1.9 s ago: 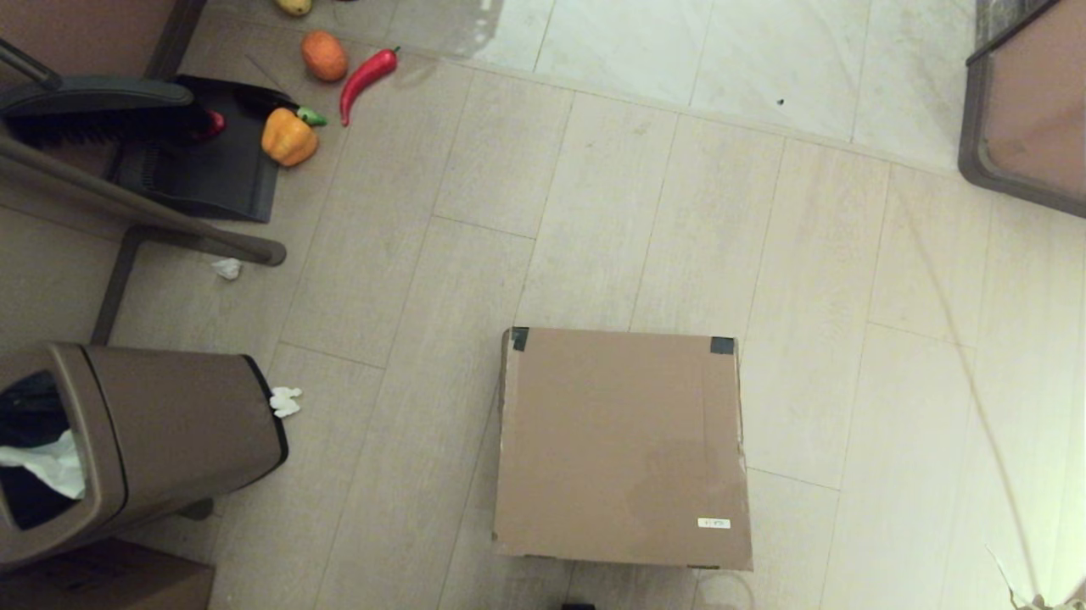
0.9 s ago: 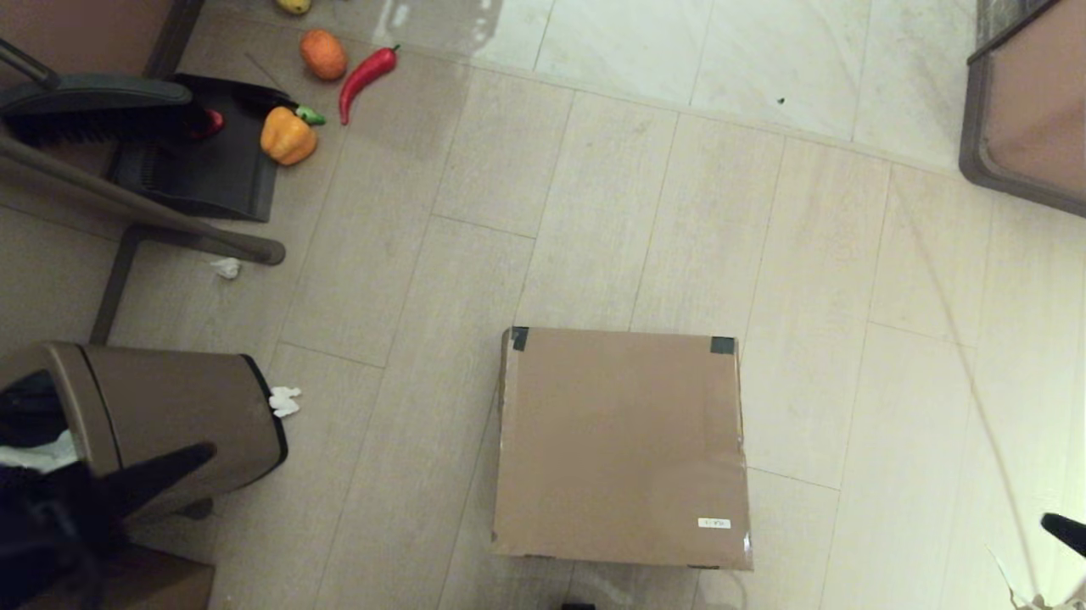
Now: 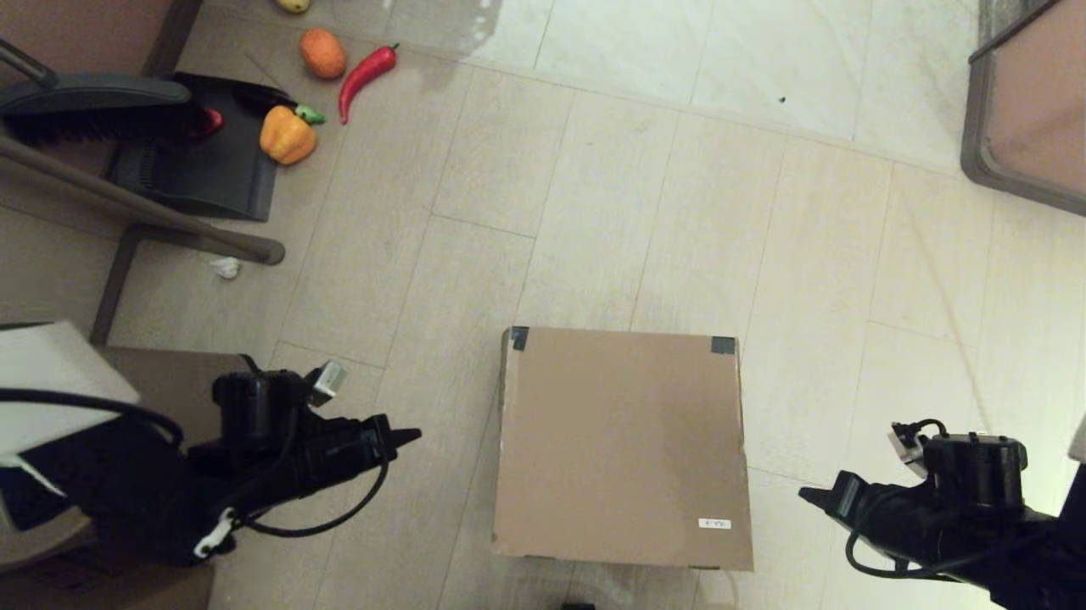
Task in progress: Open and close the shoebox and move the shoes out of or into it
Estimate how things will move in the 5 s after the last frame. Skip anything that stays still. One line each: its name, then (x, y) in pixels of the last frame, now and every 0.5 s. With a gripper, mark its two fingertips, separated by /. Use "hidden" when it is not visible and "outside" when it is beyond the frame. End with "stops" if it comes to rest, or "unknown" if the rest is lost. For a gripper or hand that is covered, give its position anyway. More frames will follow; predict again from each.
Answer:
brown cardboard shoebox: (623, 447) (623, 447) (623, 447) (623, 448) (625, 449) (626, 451) (631, 452) (633, 445) (636, 437) (641, 423) (645, 402)
robot's left gripper: (419, 425)/(420, 424) (484, 422)/(486, 422) (497, 420)/(498, 420) (504, 424)/(505, 423) (501, 419)/(503, 418) (499, 417)/(501, 416) (500, 415)/(502, 414) (497, 413)/(499, 412) (485, 397)/(487, 396) (453, 378)/(455, 377) (436, 388)/(437, 387)
robot's right gripper: (805, 490)/(807, 491) (772, 507)/(773, 508) (746, 497)/(747, 498) (725, 498)/(726, 499) (736, 502)/(737, 503) (750, 505)/(751, 506) (755, 498)/(756, 499) (758, 471)/(759, 473) (767, 455)/(767, 457) (779, 433)/(779, 435) (788, 384)/(788, 387)

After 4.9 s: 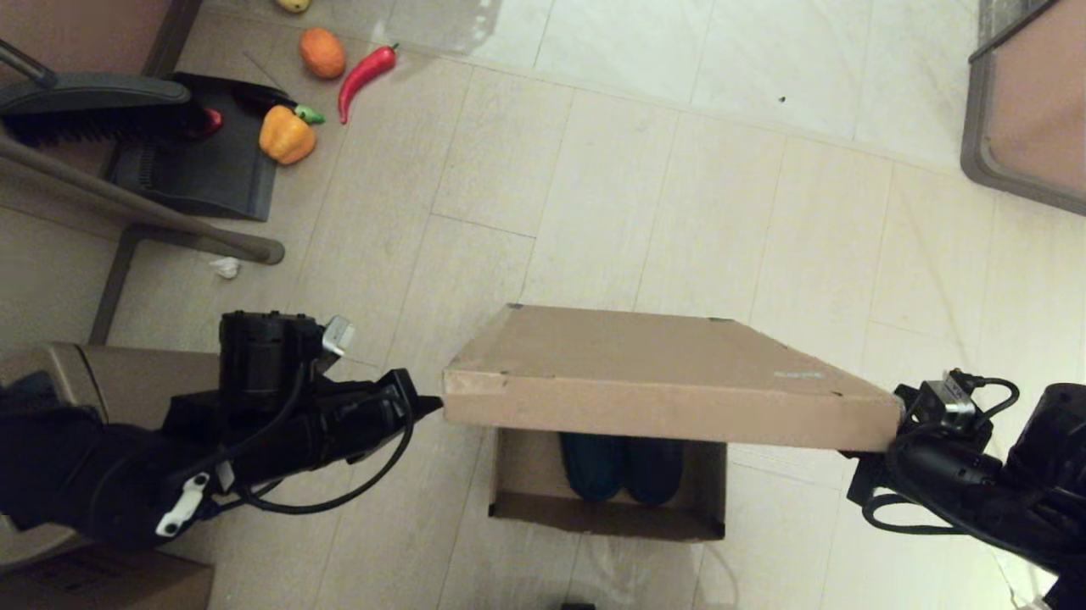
brown cardboard shoebox: (645, 413) (643, 331) (613, 339) (613, 340) (613, 342) (613, 342) (613, 342) (611, 341) (608, 340) stops
robot's left gripper: (437, 386)/(439, 385) (430, 385)/(432, 384) (349, 349)/(350, 348) (265, 372)/(266, 370) (236, 364)/(238, 362) (235, 377)/(237, 375) (242, 386)/(243, 384) (244, 390)/(246, 388) (248, 393)/(250, 391) (248, 401)/(250, 399) (246, 424)/(248, 422)
robot's right gripper: (788, 398)/(787, 400) (796, 288)/(795, 290) (771, 354)/(772, 355) (715, 449)/(717, 449) (650, 461)/(653, 460) (637, 467)/(650, 465) (607, 440)/(652, 439) (603, 403)/(657, 405) (600, 392)/(647, 392) (616, 387)/(624, 388) (613, 401)/(621, 400)

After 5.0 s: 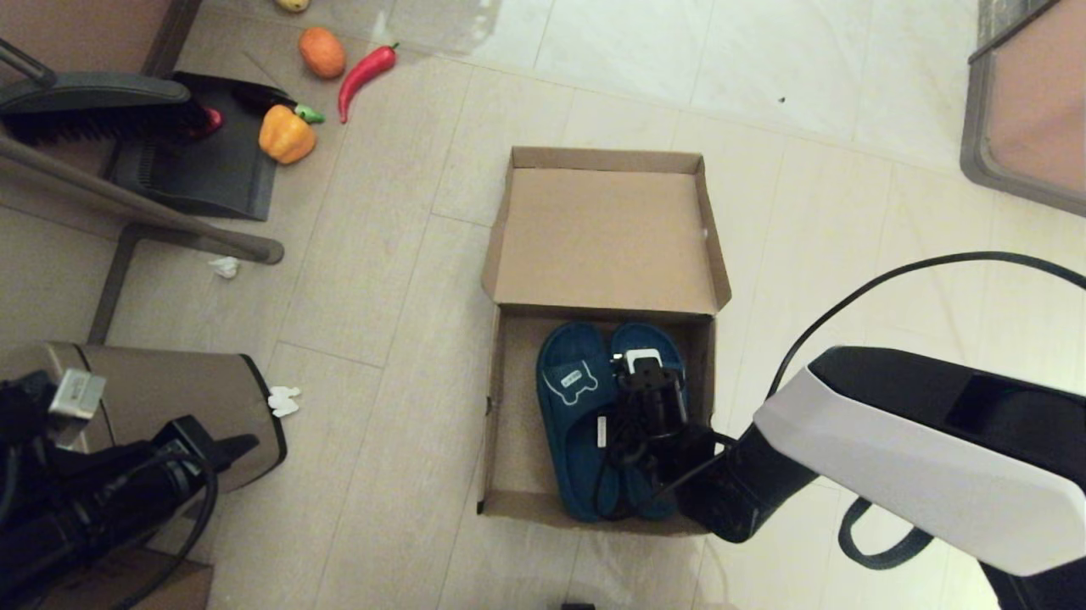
blue slipper with bear outline: (579, 420) (574, 392) (684, 324) (725, 352) (766, 380) (782, 391) (782, 391) (784, 391) (792, 388) (803, 380) (763, 351)
blue slipper with bear outline: (648, 420) (651, 389) (769, 334) (802, 362) (835, 390) (847, 402) (848, 402) (853, 405) (860, 403) (875, 399) (847, 374)
robot's left gripper: (246, 424)/(248, 422) (233, 436)/(235, 434) (227, 431)/(228, 429) (235, 425)/(237, 423) (243, 390)/(245, 388) (249, 394)/(251, 392) (253, 395)/(255, 394) (256, 407)/(258, 405) (260, 412)/(262, 410) (257, 433)/(259, 431) (256, 416)/(258, 415)
robot's right gripper: (613, 401)/(621, 400) (605, 371)/(616, 370) (731, 309)/(742, 311) (891, 331)/(903, 333) (836, 380)/(857, 384) (802, 400)/(853, 407) (811, 393)/(873, 404) (812, 373)/(873, 384) (823, 374)/(860, 380) (846, 373)/(858, 375) (822, 324)/(835, 326)

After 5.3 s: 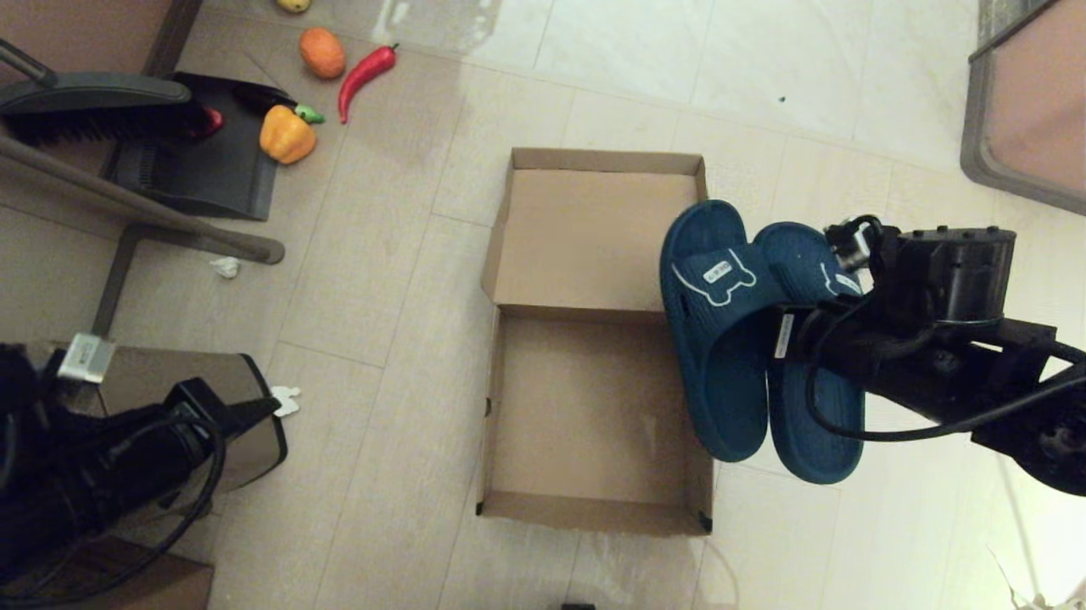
blue slipper with bear outline: (718, 329) (639, 381) (598, 418) (585, 428) (581, 424) (580, 420) (583, 415) stops
blue slipper with bear outline: (809, 351) (730, 396) (684, 434) (664, 446) (654, 442) (648, 437) (652, 431) (651, 418) stops
robot's left gripper: (266, 388)/(268, 386) (276, 348)/(278, 347) (274, 335)/(275, 334) (274, 320)/(276, 319) (272, 321)/(274, 319) (274, 323)/(276, 321) (274, 321)/(276, 320) (270, 322)/(272, 321) (271, 323)/(273, 321) (277, 358)/(279, 357) (282, 368)/(284, 367)
robot's right gripper: (762, 304)/(775, 305) (675, 353)/(688, 352) (630, 389)/(641, 389) (609, 408)/(619, 409) (610, 407)/(619, 407) (611, 398)/(620, 398) (612, 394)/(621, 394) (597, 396)/(635, 396) (591, 438)/(647, 433) (593, 423)/(664, 418) (634, 397)/(716, 397)

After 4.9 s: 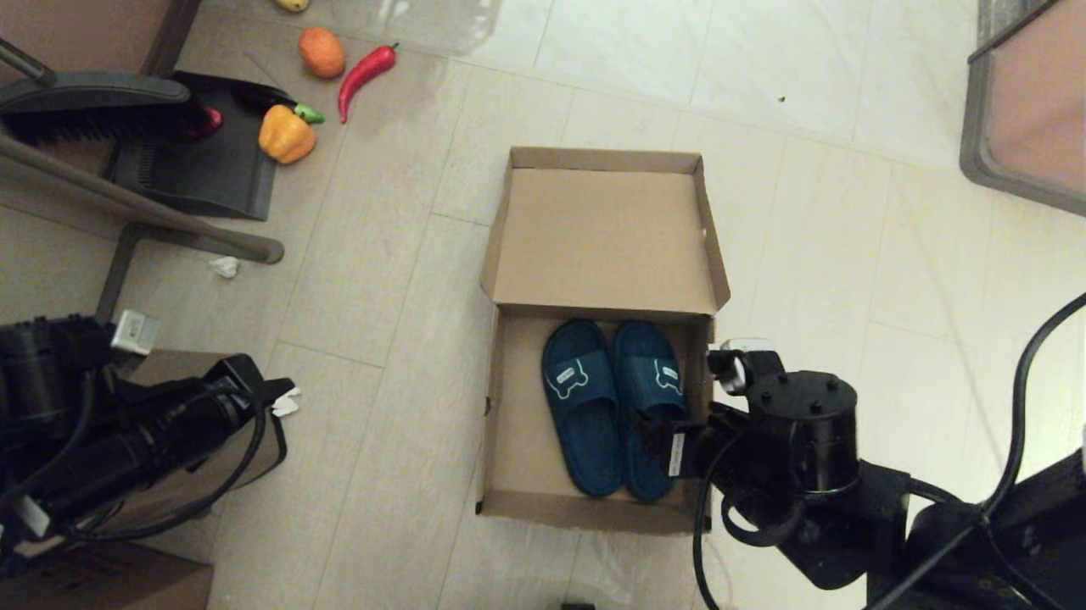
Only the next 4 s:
robot's left gripper: (283, 369)/(284, 367) (278, 366)/(280, 364) (251, 388)/(253, 387) (103, 431)/(105, 428) (77, 572)/(81, 570) outside outside outside outside
robot's right gripper: (631, 404)/(712, 402) (707, 381)/(757, 386) (849, 354)/(852, 355) (1034, 459)/(1039, 460) outside outside outside stops

